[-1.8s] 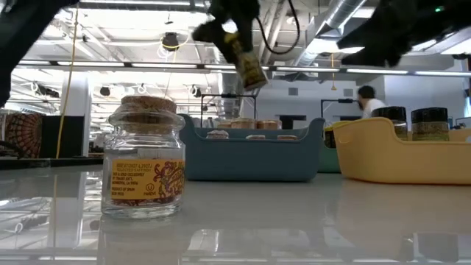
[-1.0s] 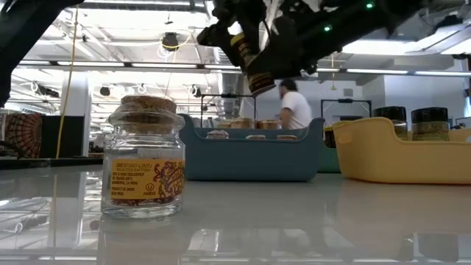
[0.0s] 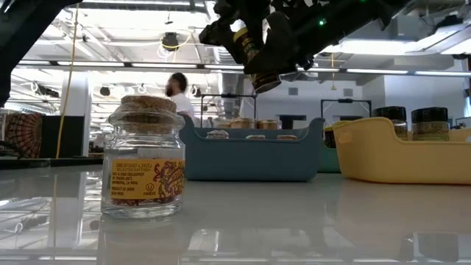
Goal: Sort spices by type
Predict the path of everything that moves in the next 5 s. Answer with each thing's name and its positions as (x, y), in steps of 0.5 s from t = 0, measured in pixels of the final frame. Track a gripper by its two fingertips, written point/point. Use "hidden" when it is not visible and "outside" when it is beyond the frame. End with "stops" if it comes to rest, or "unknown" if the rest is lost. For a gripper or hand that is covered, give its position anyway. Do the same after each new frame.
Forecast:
spice bottle with yellow lid: (257, 61) (280, 63) (367, 59) (337, 37) (307, 15) (283, 1) (273, 0) (273, 0) (274, 0) (273, 4) (273, 8)
robot's left gripper: (243, 54)/(260, 39) (229, 45)/(248, 27) (185, 22)/(197, 10) (242, 2)/outside (280, 15)/outside (284, 2)/outside (285, 3)/outside (285, 1)/outside (285, 2)/outside (284, 7)/outside (277, 29)/(282, 17)
robot's right gripper: (247, 72)/(255, 75) (270, 77)/(276, 79) (352, 66)/(361, 76) (314, 3)/(318, 22) outside/(287, 9) outside outside outside outside outside/(276, 13) outside/(300, 4)

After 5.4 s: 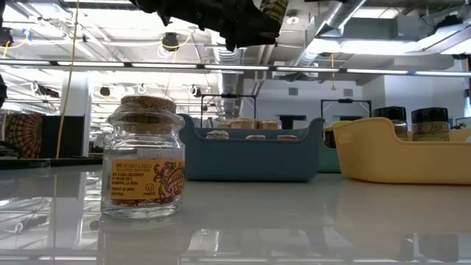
spice bottle with yellow lid: (272, 11) (273, 11) (273, 12) (273, 12) (274, 12) (278, 14) (290, 15) (301, 11) (323, 64) (320, 104) (320, 127)
robot's left gripper: (277, 31)/(281, 20) (278, 30)/(282, 17) (278, 32)/(281, 18) (278, 33)/(280, 18) (277, 35)/(280, 20) (277, 37)/(280, 21) (255, 37)/(261, 20) (209, 57)/(213, 43) (190, 56)/(193, 45) (188, 60)/(191, 48) (190, 56)/(193, 44)
robot's right gripper: outside/(304, 2) outside/(290, 3) outside/(274, 6) outside outside/(274, 0) outside/(276, 3) outside/(289, 10) outside/(302, 6) (318, 56)/(324, 62) (316, 93)/(325, 97) (315, 114)/(325, 116)

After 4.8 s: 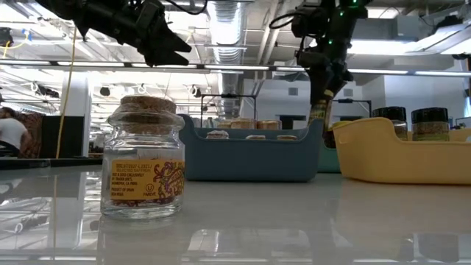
spice bottle with yellow lid: (319, 116) (321, 142) stops
robot's left gripper: (190, 56)/(193, 44) (190, 56)/(193, 44) (190, 57)/(193, 45) (190, 57)/(193, 45) (190, 57)/(193, 45) (189, 58)/(194, 41) (195, 43)/(203, 20) (205, 48)/(229, 19) (188, 68)/(241, 34) (146, 124)/(221, 94) (139, 128)/(222, 87)
robot's right gripper: (312, 105)/(322, 107) (314, 133)/(324, 133) (312, 136)/(324, 136) (309, 136)/(323, 136) (306, 121)/(327, 124) (311, 76)/(334, 87) (356, 48)/(371, 63) outside/(442, 32) outside outside outside

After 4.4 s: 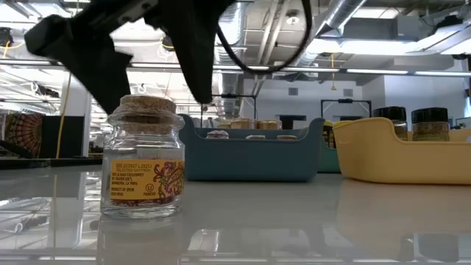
glass saffron jar with cork lid: (144, 157) (146, 157) (149, 157) (150, 157) (146, 156) (146, 152) (182, 127) (218, 102) (220, 121) (215, 142) (213, 149)
robot's left gripper: (146, 112)/(216, 82) (142, 129)/(223, 91) (143, 164)/(229, 132) (142, 168)/(221, 143) (151, 165)/(201, 149) (161, 159)/(204, 143) (246, 74)/(273, 54) (236, 95)/(250, 89) (217, 124)/(228, 124) (219, 144)/(232, 143) (220, 147)/(235, 145)
robot's right gripper: outside outside outside outside outside outside outside (452, 13)/(459, 42) (418, 28)/(437, 50) (413, 30)/(434, 51) (413, 30)/(434, 51)

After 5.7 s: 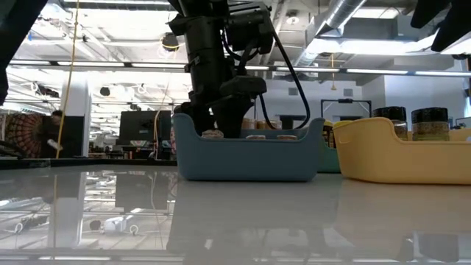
robot's left gripper: (218, 148)/(237, 145) (224, 120)/(245, 112) (207, 67)/(206, 51) (188, 47)/(171, 20) (149, 52)/(131, 31) (123, 20)/outside (116, 42)/(85, 19) (121, 64)/(97, 47) stops
robot's right gripper: (413, 30)/(433, 51) (413, 30)/(433, 51) (413, 30)/(433, 51) (413, 30)/(433, 51) (413, 29)/(433, 51) (413, 30)/(433, 51) (413, 29)/(433, 51) (413, 29)/(433, 51) (411, 29)/(432, 51) (377, 52)/(394, 61) (352, 67)/(358, 68)

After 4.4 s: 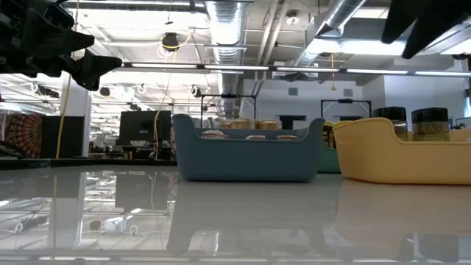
robot's right gripper: (384, 45)/(405, 58) (359, 64)/(367, 65) (319, 68)/(320, 68) (268, 78)/(268, 78) (333, 55)/(333, 56) (367, 38)/(367, 39) (388, 82)/(387, 83) (401, 92)/(400, 92) (394, 96)/(393, 97) stops

